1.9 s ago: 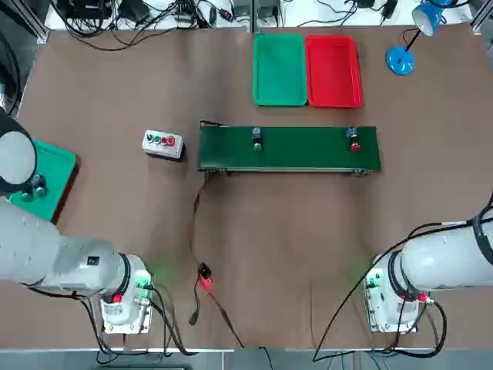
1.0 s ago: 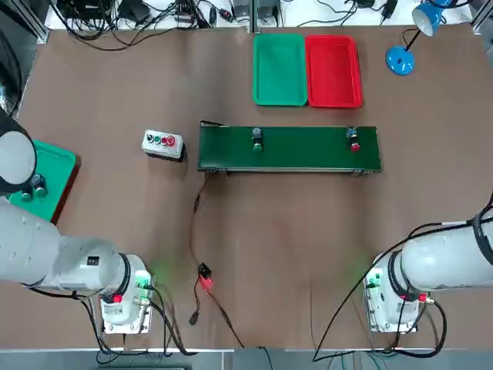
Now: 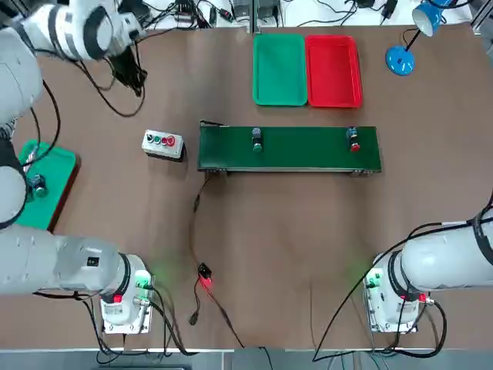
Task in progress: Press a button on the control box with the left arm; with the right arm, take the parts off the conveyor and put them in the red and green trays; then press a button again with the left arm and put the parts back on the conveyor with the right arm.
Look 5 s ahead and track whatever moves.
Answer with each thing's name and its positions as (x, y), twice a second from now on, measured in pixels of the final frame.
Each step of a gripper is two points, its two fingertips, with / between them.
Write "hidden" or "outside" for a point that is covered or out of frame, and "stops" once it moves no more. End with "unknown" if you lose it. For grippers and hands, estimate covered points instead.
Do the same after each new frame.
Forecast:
left gripper: (138, 95)/(141, 94) (150, 121)/(153, 120) (156, 132)/(159, 131) (160, 137)/(163, 136) (162, 140)/(165, 139) (161, 141)/(164, 140) (153, 125)/(158, 125) (127, 62)/(136, 62) outside outside outside
right gripper: outside outside outside outside outside outside outside outside outside (387, 48)/(412, 51) (369, 82)/(392, 82)

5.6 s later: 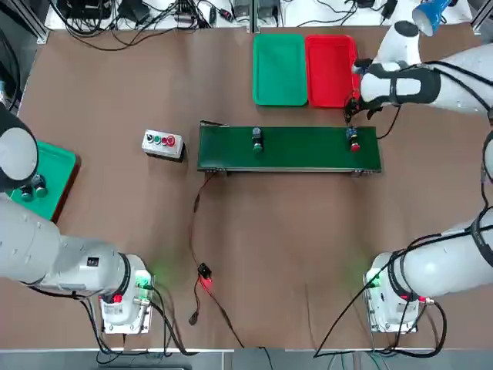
red push-button part: (353, 140) (353, 140) (353, 140) (354, 140) (354, 140) (354, 121) (352, 89) (348, 75) (348, 77) stops
right gripper: (347, 123)/(369, 119) (343, 134)/(361, 131) (344, 141)/(361, 138) (347, 140)/(360, 138) (349, 140)/(358, 138) (349, 121)/(359, 119) (348, 89)/(356, 87) (344, 75)/(353, 73) (344, 77)/(353, 76) (344, 80)/(353, 79) (339, 74)/(356, 73)

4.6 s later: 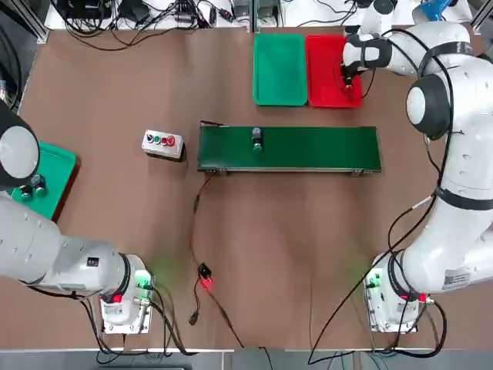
green push-button part: (257, 140) (257, 140) (257, 140) (257, 140) (257, 140) (257, 140) (257, 140) (257, 139) (258, 136) (275, 97) hidden
right gripper: (344, 81)/(353, 79) (337, 72)/(357, 71) (312, 76)/(331, 74) (281, 85)/(299, 83) (255, 98)/(271, 96) (248, 125)/(265, 124) (247, 136)/(264, 136) (251, 139)/(262, 138) (253, 135)/(263, 134) (271, 97)/(280, 96) (281, 82)/(290, 81)

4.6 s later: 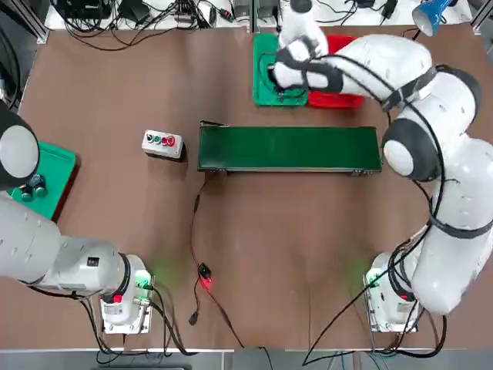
green push-button part: (280, 88) hidden hidden hidden hidden hidden (295, 82) stops
right gripper: (275, 87)/(284, 86) (283, 81)/(292, 80) (288, 79)/(297, 78) (290, 81)/(299, 80) (290, 82)/(300, 81) (291, 79)/(303, 78) (291, 72)/(310, 71) (304, 42)/(323, 42) outside outside outside

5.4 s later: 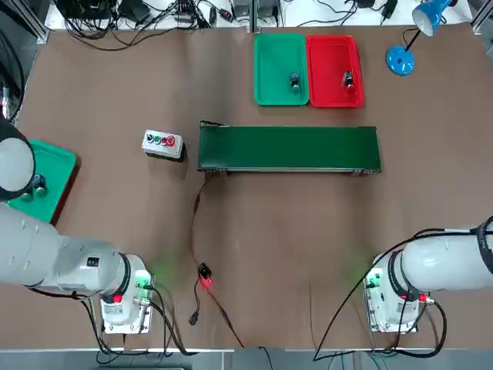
left gripper: outside outside (132, 105)/(135, 104) (143, 130)/(146, 129) (151, 137)/(154, 136) (154, 139)/(157, 138) (155, 137)/(158, 136) (153, 130)/(156, 129) outside outside outside
right gripper: outside outside outside outside outside outside outside outside outside (367, 27)/(391, 28) (347, 53)/(368, 52)

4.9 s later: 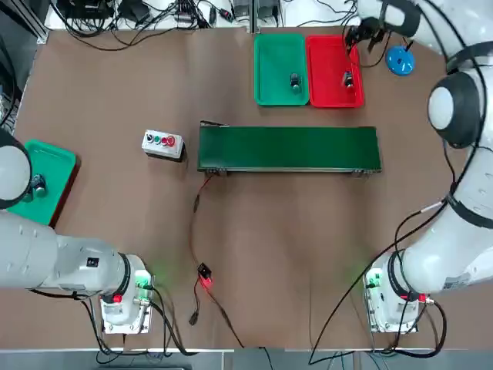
red push-button part: (348, 81) (348, 81) (348, 81) (348, 81) (348, 81) (348, 81) (347, 82) (347, 80) (354, 71) (366, 92) (366, 114)
right gripper: (348, 50)/(370, 49) (340, 67)/(360, 65) (339, 73)/(359, 71) (339, 77)/(358, 75) (340, 79)/(356, 77) (341, 81)/(354, 78) (342, 82)/(352, 79) (342, 79)/(351, 77) (349, 71)/(359, 69) (361, 92)/(370, 89) (361, 113)/(371, 112)

